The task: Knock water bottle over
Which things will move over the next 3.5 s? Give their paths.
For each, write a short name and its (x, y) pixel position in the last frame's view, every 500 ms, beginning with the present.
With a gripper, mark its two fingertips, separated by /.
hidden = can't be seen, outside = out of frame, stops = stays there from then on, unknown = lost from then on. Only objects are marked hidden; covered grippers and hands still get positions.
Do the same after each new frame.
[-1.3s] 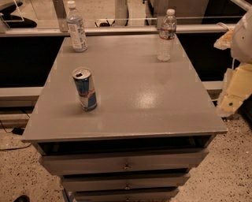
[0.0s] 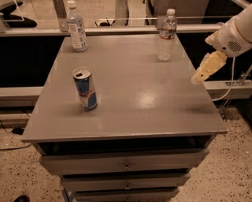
clear water bottle with red-trimmed label: (167, 37) (167, 37) (167, 37) (166, 36) (165, 36) (142, 46) (137, 50) (139, 48)
robot gripper with yellow fingers: (194, 81)/(206, 40) (181, 66)/(198, 32) (168, 51)/(188, 25) (159, 48)/(179, 26) (151, 45)/(169, 28) (144, 47)/(160, 30) (142, 49)/(155, 31) (146, 50)/(157, 31)

